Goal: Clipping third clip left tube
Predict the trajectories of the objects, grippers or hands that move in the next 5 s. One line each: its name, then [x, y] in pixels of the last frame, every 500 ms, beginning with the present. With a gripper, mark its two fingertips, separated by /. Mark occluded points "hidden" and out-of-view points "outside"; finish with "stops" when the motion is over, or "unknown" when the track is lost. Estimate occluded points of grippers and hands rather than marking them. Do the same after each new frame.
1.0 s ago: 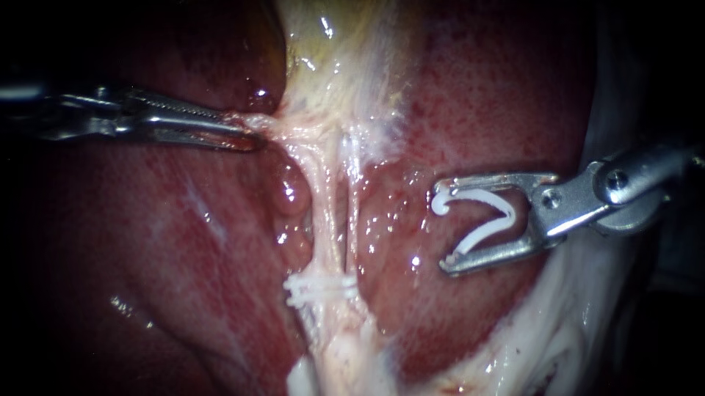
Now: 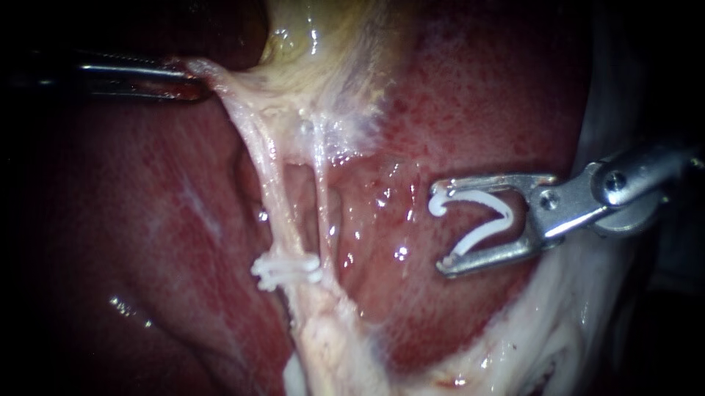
white surgical clip: [471, 223] [415, 223] [346, 229] [339, 231] [327, 234] [299, 233] [272, 227] [259, 217] [257, 213] [258, 212] [259, 207]
right gripper: [434, 187]/[441, 270] [378, 190]/[380, 268] [316, 197]/[305, 265] [309, 203]/[300, 264] [297, 208]/[290, 267] [268, 209]/[262, 265] [240, 204]/[233, 257] [225, 193]/[217, 247] [222, 193]/[214, 239] [222, 200]/[215, 228] [221, 202]/[216, 219]

